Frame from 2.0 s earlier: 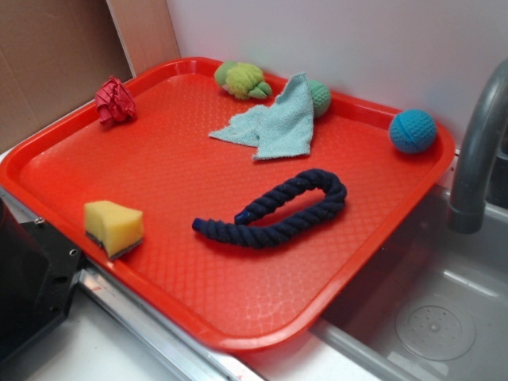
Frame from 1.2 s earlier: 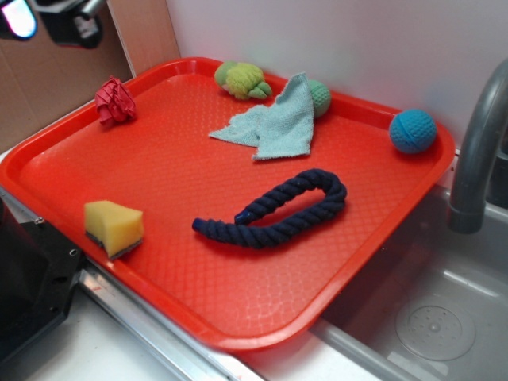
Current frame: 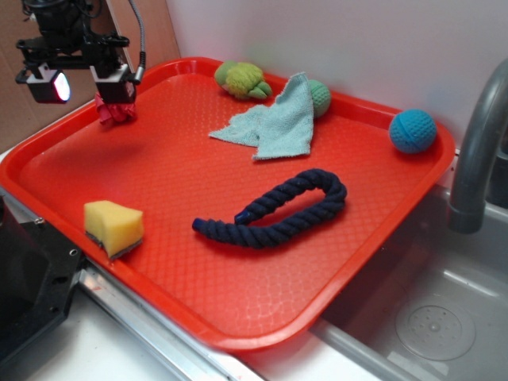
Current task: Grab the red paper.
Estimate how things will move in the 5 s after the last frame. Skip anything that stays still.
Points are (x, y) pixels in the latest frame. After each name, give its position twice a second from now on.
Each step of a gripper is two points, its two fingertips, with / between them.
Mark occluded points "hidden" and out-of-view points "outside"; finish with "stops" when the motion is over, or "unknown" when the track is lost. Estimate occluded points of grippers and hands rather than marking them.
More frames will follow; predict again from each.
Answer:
crumpled red paper: (115, 102) (115, 102) (115, 102) (130, 94) (144, 86) hidden hidden hidden (158, 79) stops
black robot gripper: (60, 97)/(106, 98) (75, 99)/(120, 98) (79, 98)/(125, 96) (97, 99)/(139, 99) (114, 100)/(153, 102) (130, 101)/(157, 103) (144, 100)/(154, 102) (131, 92)/(153, 93) (117, 73)/(158, 74) (122, 69)/(165, 69) (128, 79)/(170, 80)

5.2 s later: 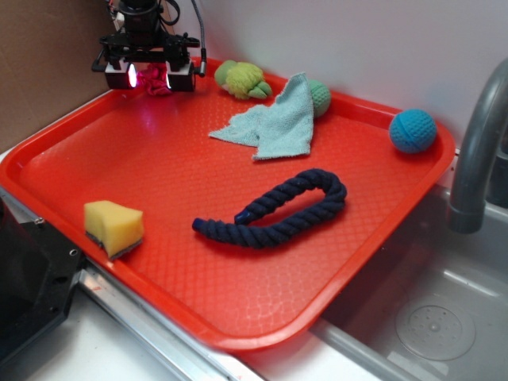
crumpled red paper: (158, 79) (161, 77) (167, 74) hidden hidden hidden (175, 65) stops
black robot gripper: (130, 84)/(172, 87) (140, 86)/(179, 88) (151, 86)/(179, 87) (159, 88)/(172, 89) (158, 90)/(167, 92) (153, 87)/(165, 87) (149, 67)/(176, 65) (152, 67)/(193, 63) (155, 77)/(195, 75) (160, 79)/(193, 79) (164, 79)/(190, 79)

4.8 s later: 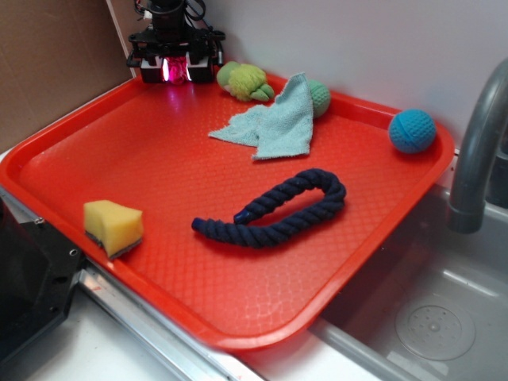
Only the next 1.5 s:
crumpled red paper: (176, 64) (173, 65) (164, 65) hidden
black robot gripper: (164, 79)/(190, 79) (162, 78)/(186, 79) (155, 78)/(176, 79) outside

